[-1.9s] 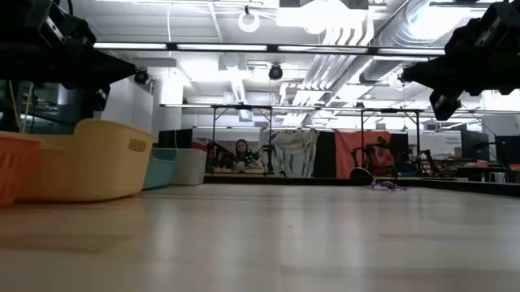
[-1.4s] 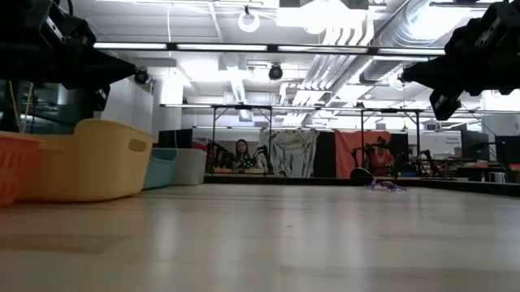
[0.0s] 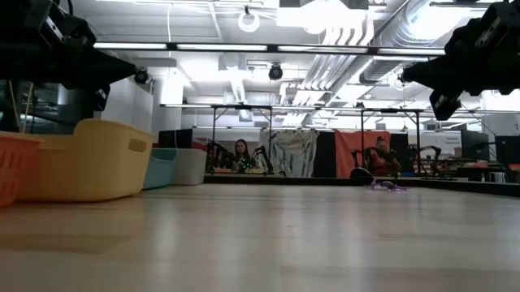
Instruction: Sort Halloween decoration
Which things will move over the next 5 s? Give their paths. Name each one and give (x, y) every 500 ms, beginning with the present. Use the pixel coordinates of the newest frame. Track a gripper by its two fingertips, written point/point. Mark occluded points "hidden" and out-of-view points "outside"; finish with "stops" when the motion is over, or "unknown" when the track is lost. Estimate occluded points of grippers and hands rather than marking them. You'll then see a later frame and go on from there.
robot's right gripper: (405, 77)/(405, 77) (405, 77)/(405, 77) (405, 77)/(405, 77) (405, 77)/(405, 77) (423, 73)/(423, 73) (380, 88)/(380, 88) (387, 157)/(387, 157) (389, 172)/(390, 172) (376, 172)/(393, 176) (382, 186)/(400, 189) (384, 190)/(402, 192)

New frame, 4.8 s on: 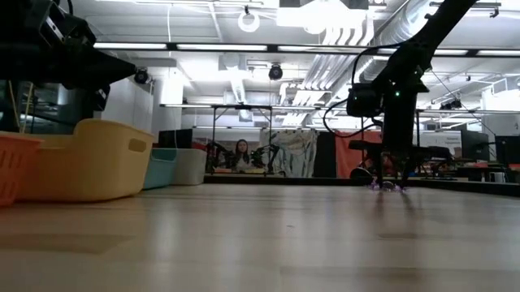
small black spider: (401, 190) (401, 190) (401, 190) (403, 190) (385, 169) (322, 124) (236, 87) (175, 105) (153, 135) hidden hidden
robot's right gripper: (382, 189)/(400, 192) (389, 192)/(407, 193) (395, 193)/(413, 194) (408, 194)/(410, 194) (409, 186)/(409, 186) (311, 92)/(311, 92) (233, 58)/(233, 58) (168, 108)/(168, 108) (151, 140)/(152, 140) (148, 137)/(153, 142) (189, 95)/(197, 105)

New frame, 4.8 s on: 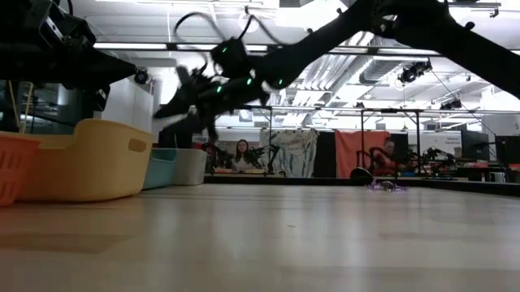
robot's left gripper: (136, 73)/(136, 72) (136, 73)/(136, 73) (136, 73)/(136, 72) (136, 73)/(136, 73) (136, 72)/(136, 72) (140, 58)/(140, 57) (165, 36)/(162, 15) (186, 24)/outside (192, 14)/outside (191, 16)/outside (188, 24)/outside
robot's right gripper: (158, 113)/(166, 125) (251, 86)/(254, 96) (321, 67)/(320, 82) (381, 58)/(387, 78) (372, 46)/(377, 68) (356, 53)/(366, 71) (365, 56)/(373, 75) (507, 74)/(506, 103) outside outside outside

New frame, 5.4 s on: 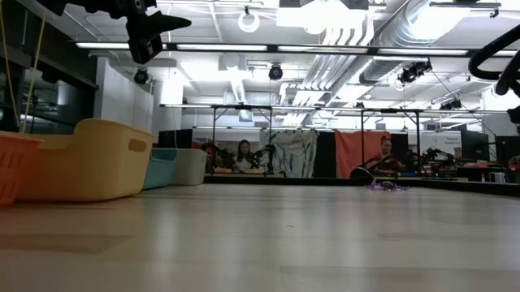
small black spider: hidden hidden hidden hidden (280, 48) (247, 14) (199, 53) hidden hidden hidden hidden
robot's left gripper: (188, 25)/outside (188, 26)/outside (190, 28)/outside (189, 7)/outside (188, 5)/outside (190, 7)/outside outside outside outside outside outside
robot's right gripper: outside outside outside (436, 100)/(436, 100) (258, 39)/(258, 39) (248, 9)/(248, 9) (193, 43)/(193, 43) (130, 98)/(130, 98) (123, 118)/(132, 126) (167, 95)/(175, 109) (309, 92)/(310, 103)

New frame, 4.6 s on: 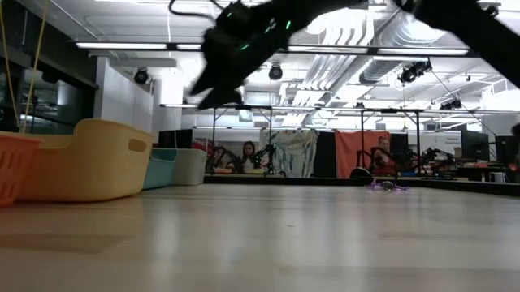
small black spider: (375, 186) (375, 186) (375, 186) (375, 186) (375, 186) (375, 186) (375, 186) (375, 186) (375, 186) (319, 113) (257, 46)
robot's left gripper: outside outside outside outside outside (197, 25)/(202, 11) (196, 27)/(202, 14) (196, 28)/(202, 14) (196, 28)/(202, 15) (196, 28)/(202, 14) (203, 5)/outside
robot's right gripper: (197, 94)/(203, 106) (324, 89)/(327, 101) (333, 32)/(336, 50) (326, 9)/(328, 27) (338, 104)/(350, 114) (367, 170)/(381, 172) (373, 190)/(387, 191) (383, 191)/(387, 192) (380, 188)/(381, 188) (310, 134)/(310, 134) (262, 34)/(262, 34)

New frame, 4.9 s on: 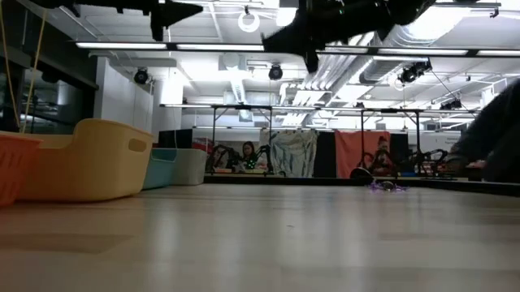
small black spider: (264, 41) (230, 69) (197, 97) (176, 114) hidden hidden hidden hidden hidden hidden hidden
robot's left gripper: (202, 8)/outside (203, 4)/outside outside outside outside outside (210, 0)/outside (224, 3)/outside outside stops
robot's right gripper: (264, 44)/(264, 44) (261, 24)/(261, 24) (218, 96)/(219, 96) (148, 120)/(149, 121) (142, 125)/(152, 132) (241, 117)/(244, 128) (318, 32)/(318, 54) outside/(308, 8) (444, 54)/(456, 83) outside outside

